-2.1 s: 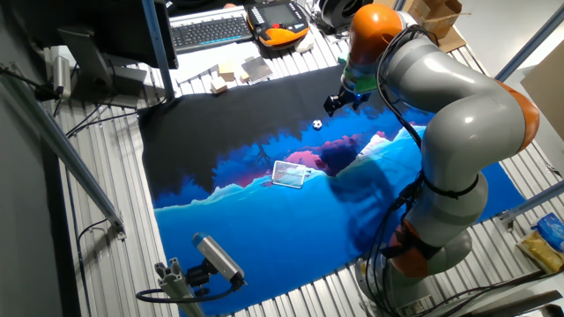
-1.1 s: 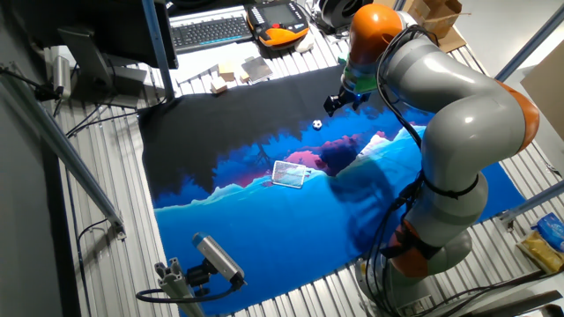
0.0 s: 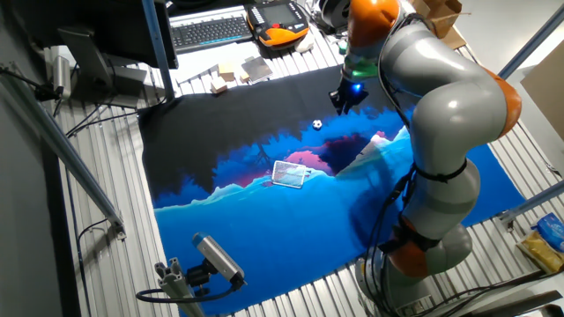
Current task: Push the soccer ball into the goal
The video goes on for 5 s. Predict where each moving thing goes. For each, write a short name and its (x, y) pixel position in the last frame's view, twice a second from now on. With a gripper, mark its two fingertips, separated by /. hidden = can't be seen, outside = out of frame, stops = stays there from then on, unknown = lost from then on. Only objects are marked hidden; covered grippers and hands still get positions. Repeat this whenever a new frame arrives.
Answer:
gripper: (340, 110)/(343, 110) (342, 108)/(342, 108) (342, 109)/(342, 109) (342, 109)/(342, 109) (342, 109)/(342, 109) (342, 109)/(342, 109) (342, 109)/(342, 109) (340, 106)/(340, 106) (334, 101)/(334, 101) (328, 111)/(328, 111) (328, 111)/(328, 111)

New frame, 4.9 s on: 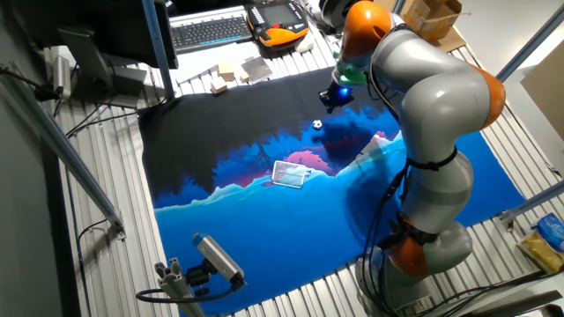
gripper: (328, 111)/(328, 111) (328, 111)/(328, 111) (328, 111)/(328, 111) (320, 108)/(326, 108) (314, 106)/(321, 107) (313, 112)/(324, 113) (314, 115)/(326, 116) (315, 117)/(325, 120) (316, 120)/(322, 122) (314, 124)/(321, 125) (315, 128)/(322, 131)

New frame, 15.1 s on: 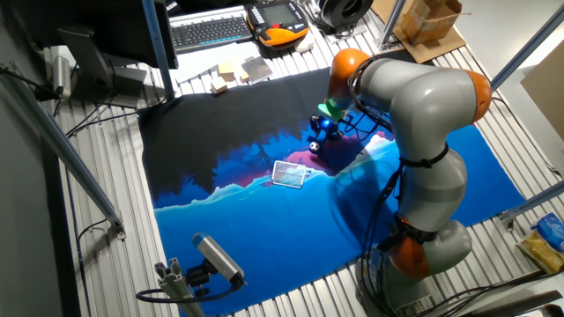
small black and white soccer ball: (315, 147) (313, 148) (309, 153) (309, 153) (309, 153) (308, 154) (308, 154) (308, 154) (308, 154) (308, 154) (302, 156)
gripper: (316, 138)/(322, 142) (312, 142)/(318, 146) (308, 146)/(314, 151) (309, 146)/(314, 151) (308, 147)/(314, 151) (308, 146)/(313, 151) (308, 146)/(314, 151) (308, 146)/(314, 151) (308, 146)/(314, 151) (308, 146)/(314, 151) (303, 147)/(309, 152)

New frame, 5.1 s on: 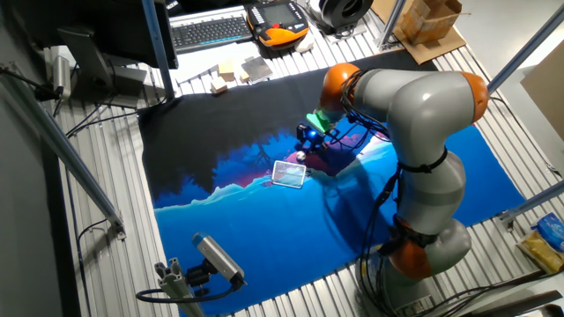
small black and white soccer ball: (300, 156) (291, 158) (282, 160) stops
gripper: (301, 147)/(307, 152) (291, 149)/(297, 153) (282, 152)/(288, 156) (282, 151)/(289, 154) (275, 149)/(281, 152) (270, 149)/(277, 153) (268, 152)/(275, 156) (271, 150)/(277, 153) (270, 150)/(276, 155) stops

